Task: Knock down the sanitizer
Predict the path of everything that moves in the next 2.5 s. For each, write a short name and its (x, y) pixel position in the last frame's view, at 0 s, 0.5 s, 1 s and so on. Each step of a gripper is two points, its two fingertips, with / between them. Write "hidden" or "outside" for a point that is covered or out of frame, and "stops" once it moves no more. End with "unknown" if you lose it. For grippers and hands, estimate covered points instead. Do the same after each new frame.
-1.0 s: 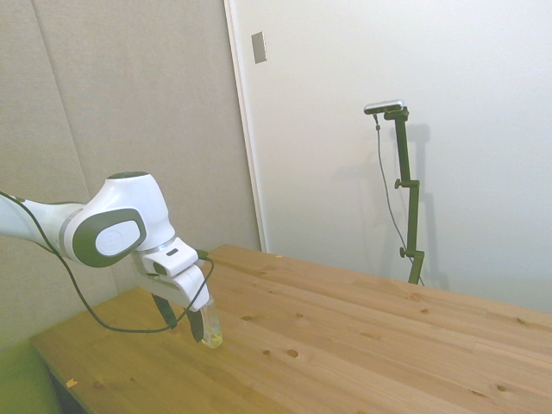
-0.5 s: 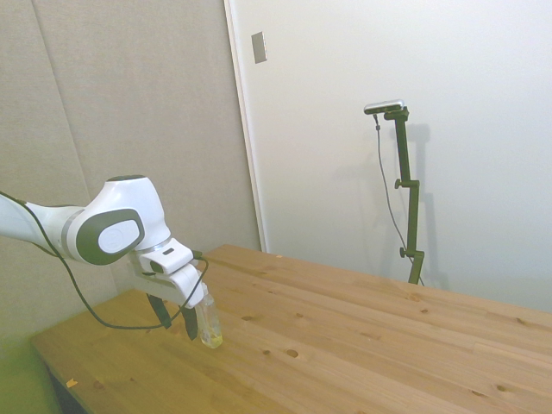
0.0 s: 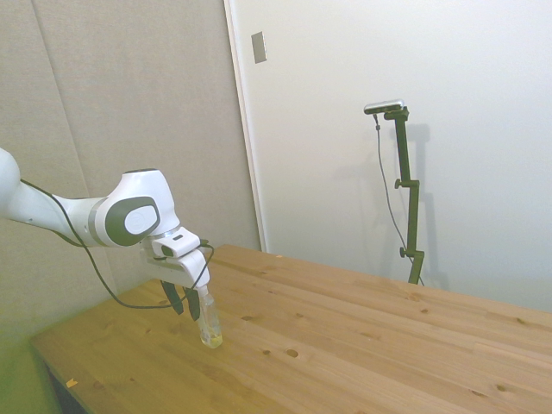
clear sanitizer pump bottle: (207, 316) (219, 309) (246, 316) stops
gripper: (198, 316)/(180, 309) (210, 306)/(199, 302) (225, 297)/(225, 297) (202, 309)/(202, 309) (187, 323)/(187, 323) (186, 327)/(182, 325)

